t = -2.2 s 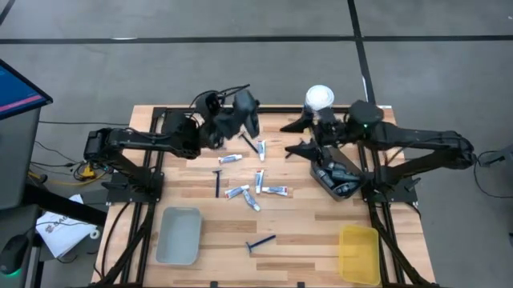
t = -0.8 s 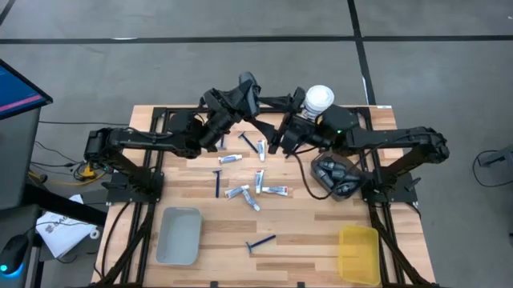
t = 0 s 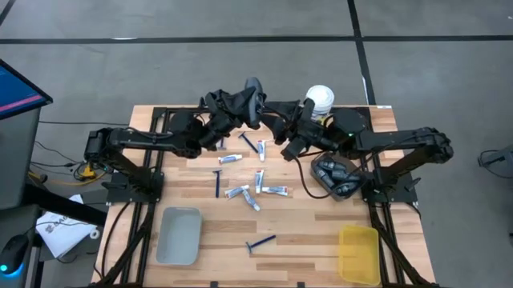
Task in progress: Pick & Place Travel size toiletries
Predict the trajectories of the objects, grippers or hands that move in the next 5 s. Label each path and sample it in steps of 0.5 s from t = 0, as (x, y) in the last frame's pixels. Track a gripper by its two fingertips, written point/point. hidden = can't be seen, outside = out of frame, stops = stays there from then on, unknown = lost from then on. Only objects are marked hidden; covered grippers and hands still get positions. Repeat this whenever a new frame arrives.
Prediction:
dark gray toiletry bottle: (253, 102) (257, 102) (261, 113) (261, 140) (260, 151) (259, 156) (259, 157) (259, 156) (262, 149) (262, 147) (262, 145)
robot's left gripper: (265, 94)/(255, 88) (270, 100)/(262, 94) (272, 106)/(264, 102) (274, 145)/(268, 143) (270, 158)/(264, 158) (270, 158)/(264, 158) (270, 160)/(264, 160) (269, 162)/(263, 162) (273, 153)/(267, 153) (274, 147)/(268, 147) (273, 148)/(266, 148)
robot's right gripper: (258, 115)/(264, 104) (273, 120)/(283, 102) (292, 122)/(297, 96) (284, 142)/(279, 117) (275, 154)/(266, 133) (273, 163)/(262, 144) (276, 167)/(263, 148) (276, 161)/(265, 145) (293, 143)/(284, 126) (298, 141)/(293, 121) (297, 137)/(292, 117)

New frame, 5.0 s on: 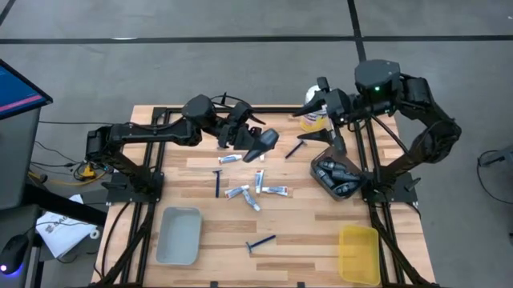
dark gray toiletry bottle: (262, 145) (261, 146) (261, 148) (261, 147) (261, 150) (261, 145) (263, 140) (263, 146) (269, 118) (267, 98) (266, 92)
robot's left gripper: (273, 148)/(266, 148) (272, 150)/(265, 149) (272, 150)/(265, 150) (272, 150)/(265, 150) (272, 151)/(265, 151) (273, 149)/(265, 149) (273, 145)/(266, 145) (272, 143)/(265, 144) (277, 114)/(272, 115) (270, 89)/(265, 83) (269, 87)/(266, 84)
robot's right gripper: (297, 137)/(292, 117) (277, 148)/(271, 129) (274, 152)/(265, 133) (270, 154)/(260, 137) (268, 153)/(261, 142) (268, 150)/(261, 139) (275, 139)/(269, 129) (283, 127)/(282, 124) (303, 126)/(303, 120) (290, 114)/(294, 98) (285, 114)/(293, 96)

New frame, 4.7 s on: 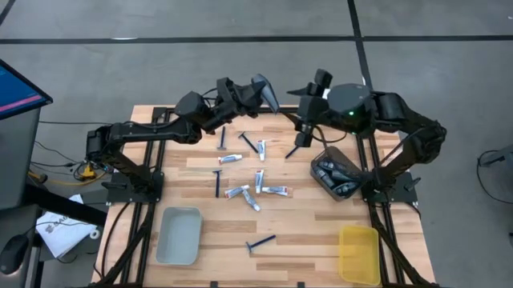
dark gray toiletry bottle: (266, 92) (266, 91) (267, 92) (267, 94) (268, 94) (270, 94) (271, 94) (293, 111) (322, 134) (341, 150) hidden
robot's left gripper: (270, 88)/(265, 83) (268, 86)/(266, 85) (269, 87)/(267, 89) (270, 89)/(268, 90) (271, 91)/(269, 92) (271, 91)/(269, 92) (274, 96)/(271, 98) (278, 110)/(274, 116) (271, 110)/(263, 117) (245, 101)/(234, 110) (231, 99)/(219, 110)
robot's right gripper: (282, 110)/(287, 93) (283, 112)/(292, 93) (272, 113)/(280, 96) (272, 110)/(279, 93) (270, 111)/(275, 97) (274, 107)/(276, 100) (276, 107)/(278, 101) (322, 94)/(325, 89) (337, 126)/(341, 123) (347, 163)/(351, 161) (344, 172)/(349, 170)

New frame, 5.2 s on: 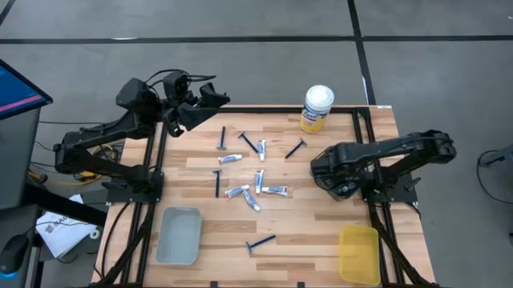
blue disposable razor: (217, 183) (217, 183) (217, 183) (217, 183) (217, 183) (217, 184) (217, 185) (215, 186) (194, 218) (182, 236) (182, 240)
robot's left gripper: (229, 99)/(217, 109) (236, 110)/(227, 119) (227, 144)/(228, 156) (215, 168)/(220, 178) (211, 162)/(219, 172) (209, 179)/(218, 187) (212, 183)/(214, 184) (217, 176)/(217, 177) (194, 224)/(194, 224) (180, 238)/(180, 239) (180, 236)/(180, 243)
robot's right gripper: (344, 173)/(348, 170) (330, 170)/(340, 164) (324, 152)/(336, 147) (325, 149)/(336, 143) (322, 150)/(333, 144) stops

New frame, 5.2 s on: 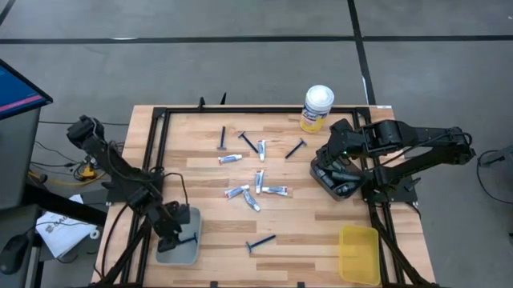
blue disposable razor: (222, 138) (222, 138) (222, 138) (222, 138) (225, 138) (229, 137) (212, 170) (192, 212) (184, 229) stops
robot's left gripper: (181, 233)/(180, 244) (210, 173)/(212, 184) (215, 137)/(225, 142) (217, 137)/(227, 141) (221, 144)/(227, 147) (227, 142)/(228, 142) (208, 174)/(208, 175) (179, 225)/(178, 227) (176, 229)/(175, 231) (177, 224)/(175, 234) (207, 189)/(209, 202)

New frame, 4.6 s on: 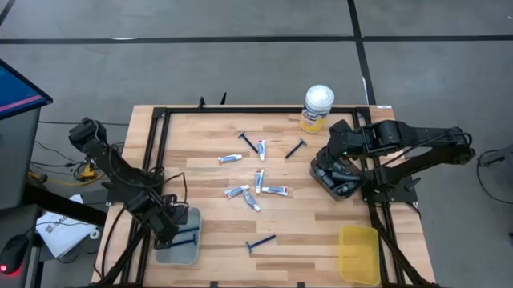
blue disposable razor: (248, 143) (248, 143) (248, 143) (248, 143) (248, 143) (247, 146) (231, 157) (215, 168) (201, 181) (190, 200) (180, 219)
robot's left gripper: (177, 223)/(176, 235) (217, 176)/(219, 188) (247, 137)/(249, 148) (257, 134)/(259, 145) (254, 140)/(255, 149) (248, 149)/(249, 157) (246, 155)/(246, 155) (239, 138)/(240, 138) (198, 190)/(198, 190) (182, 218)/(183, 219) (183, 218)/(183, 219)

